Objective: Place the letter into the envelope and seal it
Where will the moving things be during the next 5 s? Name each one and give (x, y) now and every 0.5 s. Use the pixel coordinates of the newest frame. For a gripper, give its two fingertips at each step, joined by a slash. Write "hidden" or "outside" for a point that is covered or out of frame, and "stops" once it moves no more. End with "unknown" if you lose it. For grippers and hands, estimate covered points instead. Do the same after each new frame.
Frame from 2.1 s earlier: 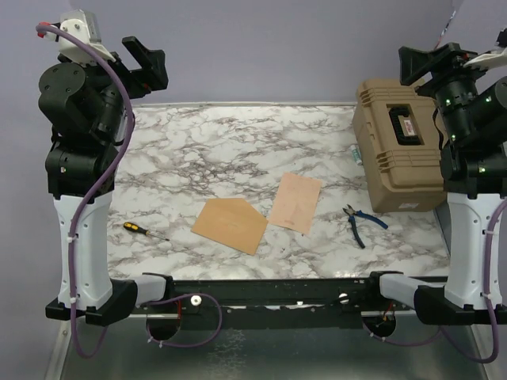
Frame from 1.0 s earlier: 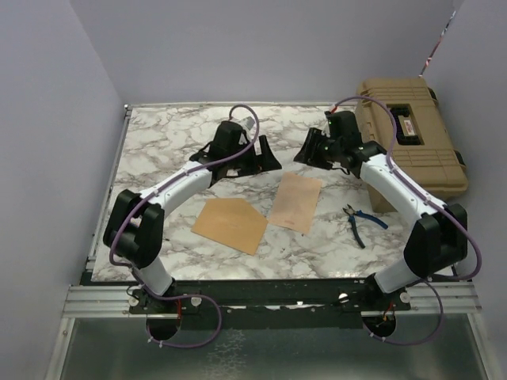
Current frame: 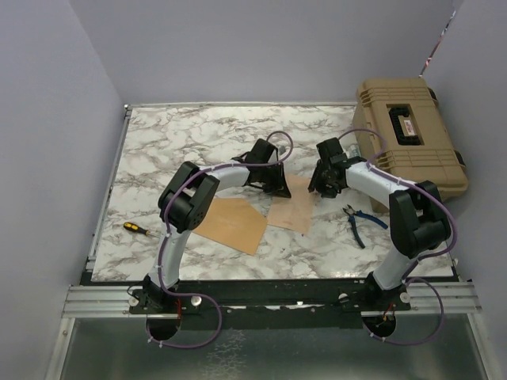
peach and cream letter: (294, 203) (293, 202) (291, 200) (287, 194) (284, 189) (284, 189) (284, 182) (285, 151) (278, 135) (272, 118) (267, 111)
robot's left gripper: (290, 196)/(290, 196) (288, 195)/(288, 195) (288, 195)/(288, 195) (278, 187)/(278, 187) (278, 186)/(278, 186) (278, 186)/(278, 186) (278, 186)/(278, 186) (246, 153)/(266, 145) (246, 110)/(256, 95) (254, 110)/(258, 95) (255, 97)/(255, 97)
robot's right gripper: (311, 190)/(323, 194) (306, 189)/(318, 195) (299, 185)/(311, 191) (295, 172)/(304, 177) (300, 187)/(312, 194) (297, 200)/(307, 208) (295, 200)/(295, 200) (296, 148)/(296, 148) (296, 112)/(296, 112) (293, 115)/(293, 115) (293, 126)/(293, 126)

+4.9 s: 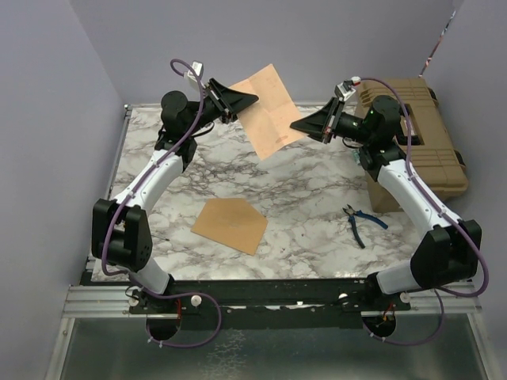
peach and cream letter: (268, 111) (266, 114) (269, 116) (279, 104) (289, 92) (295, 89) (300, 116) (296, 117) (294, 115) stops
robot's left gripper: (256, 99)/(256, 96) (255, 98)/(255, 98) (258, 103)/(258, 103) (258, 101)/(258, 101) (253, 97)/(258, 100) (236, 90)/(249, 88) (247, 91)/(257, 89) (260, 101)/(265, 108) (284, 114)/(284, 123) (281, 111)/(280, 114) (273, 108)/(273, 108)
robot's right gripper: (292, 125)/(292, 125) (294, 127)/(295, 127) (290, 129)/(290, 129) (287, 127)/(287, 127) (294, 97)/(294, 97) (318, 83)/(318, 83) (308, 100)/(308, 100) (301, 94)/(301, 94) (301, 92)/(301, 92) (304, 89)/(304, 89) (306, 87)/(306, 87)

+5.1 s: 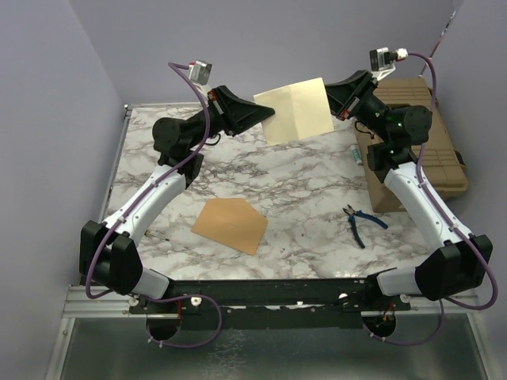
peach and cream letter: (294, 112) (265, 104) (269, 106) (277, 115) (278, 118) (279, 117) (281, 108) (283, 96) (280, 103) (286, 126) (285, 129)
robot's left gripper: (272, 108)/(272, 108) (255, 100)/(255, 100) (258, 101)/(258, 101) (273, 111)/(273, 111) (274, 110)/(274, 110) (275, 111)/(275, 111) (271, 109)/(274, 111) (276, 111)/(279, 112) (276, 112)/(276, 112) (279, 135)/(279, 135) (277, 137)/(278, 140)
robot's right gripper: (306, 88)/(305, 88) (317, 91)/(328, 92) (301, 102)/(308, 98) (285, 106)/(289, 102) (287, 104)/(287, 103) (285, 105)/(286, 103) (288, 95)/(288, 95) (289, 85)/(289, 85) (285, 90)/(288, 89) (276, 112)/(282, 100) (281, 123)/(281, 123)

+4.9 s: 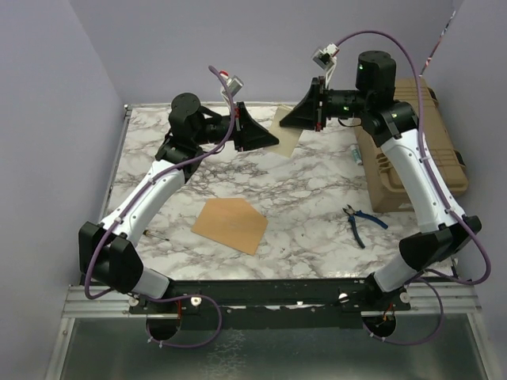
peach and cream letter: (285, 131) (285, 116) (299, 95) (299, 97) (295, 113) (297, 152) (298, 165) (276, 176) (255, 185) (248, 187) (250, 189)
robot's left gripper: (278, 139)/(278, 139) (266, 120)/(274, 124) (280, 113)/(282, 113) (287, 114)/(288, 114) (283, 128)/(283, 128) (283, 159)/(283, 159) (282, 168)/(282, 168) (249, 162)/(272, 171) (202, 224)/(224, 210) (204, 229)/(219, 218) (208, 229)/(227, 218)
robot's right gripper: (281, 122)/(281, 122) (290, 105)/(290, 105) (305, 84)/(305, 84) (304, 87)/(304, 87) (296, 117)/(303, 113) (290, 160)/(292, 145) (297, 164)/(297, 162) (289, 161)/(289, 161) (252, 180)/(252, 180) stops

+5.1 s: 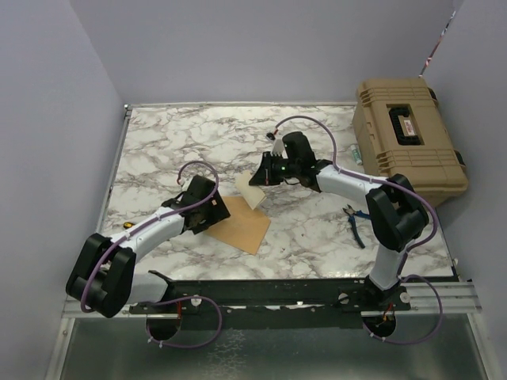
peach and cream letter: (250, 190) (251, 194) (250, 197) (251, 207) (249, 212) (250, 213) (251, 214) (253, 214) (253, 215) hidden hidden
brown envelope: (235, 223) (237, 224) (238, 224) (239, 224) (241, 224) (244, 222) (247, 221) (251, 220) (254, 219) stops
robot's left gripper: (210, 226)/(229, 216) (215, 207)/(235, 198) (205, 240)/(223, 227) (216, 234)/(222, 229) (221, 232)/(223, 230) (223, 230)/(224, 229) (226, 227)/(228, 224) (228, 227)/(233, 222) (234, 226)/(238, 223) (234, 226)/(238, 222) (220, 219)/(240, 208)
robot's right gripper: (250, 183)/(250, 183) (254, 190)/(254, 190) (250, 190)/(250, 190) (250, 200)/(250, 200) (248, 205)/(248, 205) (247, 210)/(247, 210) (248, 202)/(259, 203) (253, 208)/(265, 208) (247, 212)/(258, 214) (248, 212)/(259, 214) (293, 165)/(309, 165)

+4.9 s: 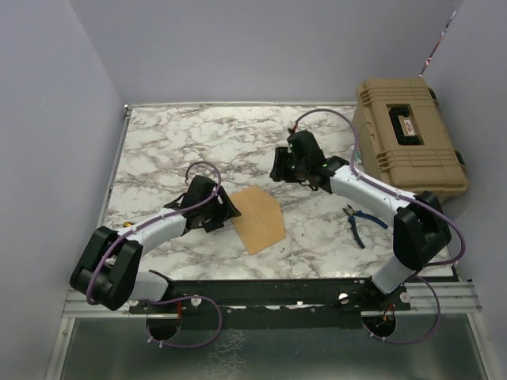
green and white glue stick: (356, 154) hidden hidden hidden hidden hidden hidden (336, 179) (332, 177) (305, 154) (275, 133)
robot's left gripper: (225, 224)/(240, 214) (208, 195)/(231, 183) (206, 202)/(228, 190) (205, 204)/(227, 192) (204, 207)/(226, 195) (203, 209)/(225, 196) (202, 210)/(224, 197) (202, 210)/(224, 197) (202, 208)/(224, 196) (221, 181)/(242, 172) (261, 152)/(277, 151)
robot's right gripper: (272, 175)/(286, 175) (333, 153)/(348, 153) (350, 151)/(357, 149) (351, 155)/(361, 151) (354, 157)/(361, 154) (357, 156)/(360, 155) (342, 171)/(346, 171) (331, 181)/(342, 182) (329, 179)/(333, 180) (303, 156)/(306, 157) (271, 134)/(272, 135)

